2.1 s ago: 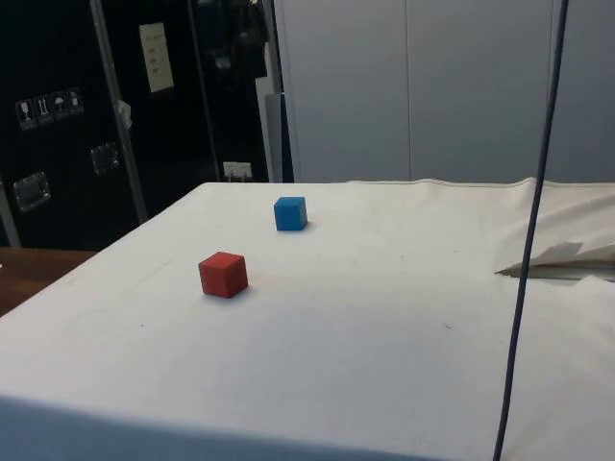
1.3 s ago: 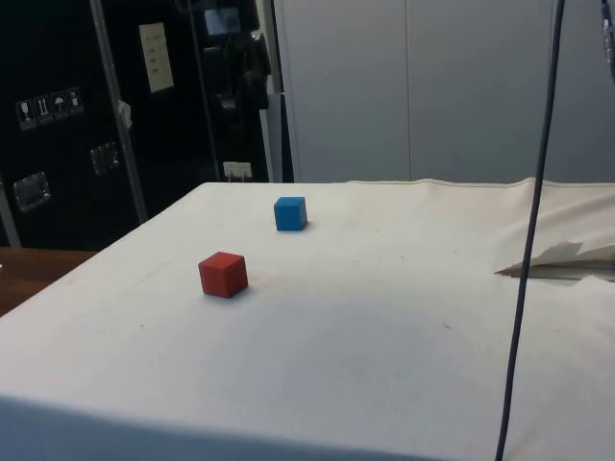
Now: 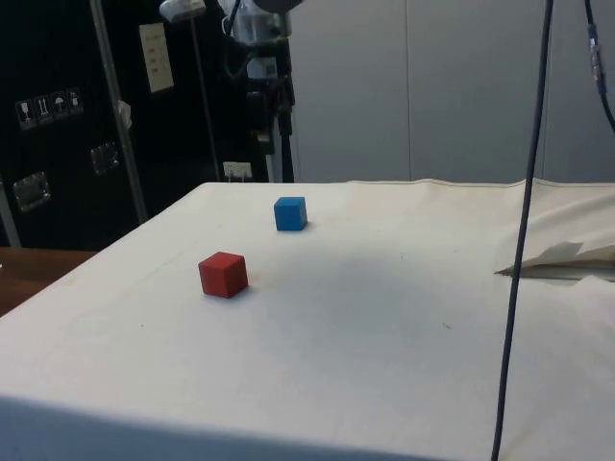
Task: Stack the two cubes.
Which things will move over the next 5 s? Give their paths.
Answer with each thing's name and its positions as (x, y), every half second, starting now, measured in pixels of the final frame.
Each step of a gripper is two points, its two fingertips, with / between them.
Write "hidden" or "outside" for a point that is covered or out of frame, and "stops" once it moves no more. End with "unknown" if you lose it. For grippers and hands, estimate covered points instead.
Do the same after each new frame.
robot gripper: (267, 154)/(285, 134) (270, 164)/(288, 148) (273, 180)/(289, 163) (281, 190)/(293, 174) (286, 199)/(296, 183) (286, 205)/(296, 194) (288, 204)/(298, 192) (286, 199)/(295, 184) (287, 201)/(295, 186) (291, 208)/(299, 194) (291, 215)/(300, 201)

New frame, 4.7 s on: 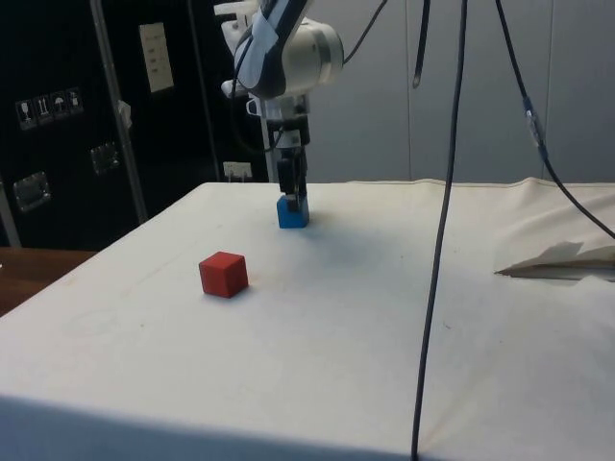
blue cube: (293, 211) (293, 211) (292, 212) (283, 198) (270, 175) (256, 171) (243, 172) (233, 177) (224, 184) (216, 194) (210, 206)
robot gripper: (292, 211)/(301, 197) (291, 218)/(299, 203) (291, 221)/(297, 210) (283, 208)/(288, 198) (269, 184)/(275, 176) (255, 181)/(261, 172) (240, 183)/(248, 173) (229, 188)/(238, 179) (220, 196)/(229, 186) (212, 207)/(222, 196) (205, 220)/(216, 207)

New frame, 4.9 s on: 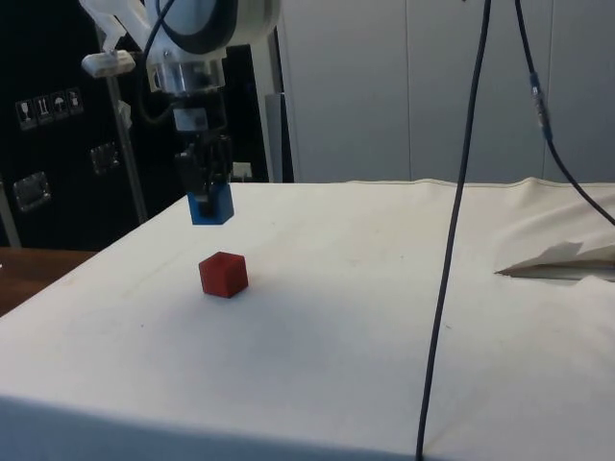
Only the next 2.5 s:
blue cube: (210, 204) (208, 217) (208, 230) (212, 241) (214, 247) (212, 250)
robot gripper: (206, 217)/(216, 205) (203, 231)/(214, 218) (203, 244)/(213, 230) (209, 255)/(219, 242) (209, 260)/(222, 243) (206, 260)/(227, 229)

